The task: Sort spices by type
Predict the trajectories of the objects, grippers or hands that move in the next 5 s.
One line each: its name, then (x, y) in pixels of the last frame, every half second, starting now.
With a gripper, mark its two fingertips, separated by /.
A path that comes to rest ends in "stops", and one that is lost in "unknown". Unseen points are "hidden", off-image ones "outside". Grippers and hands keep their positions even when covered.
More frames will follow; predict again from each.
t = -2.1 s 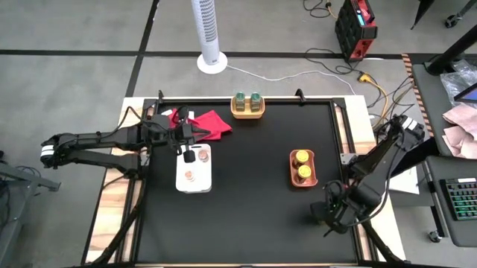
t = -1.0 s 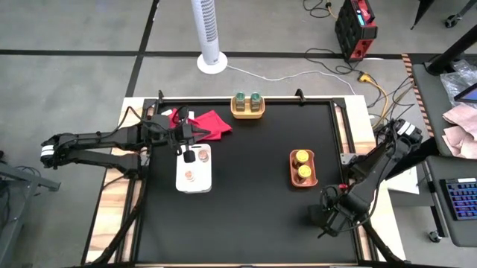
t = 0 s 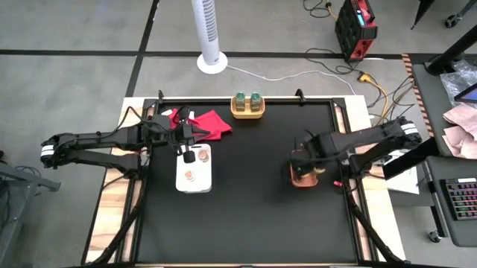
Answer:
left gripper: (211, 132)/(211, 133) (210, 132)/(210, 134) (210, 132)/(210, 134) (210, 132)/(210, 134) (210, 132)/(210, 134) (200, 144)/(200, 146) (193, 146)/(193, 148) (185, 148)/(185, 150) stops
right gripper: (316, 162)/(319, 173) (310, 158)/(313, 170) (309, 159)/(312, 171) (309, 159)/(312, 173) (307, 154)/(311, 173) (284, 163)/(288, 174) (289, 157)/(292, 164) (295, 152)/(295, 155) (310, 144)/(309, 146) (306, 146)/(306, 147) (304, 147)/(304, 148)

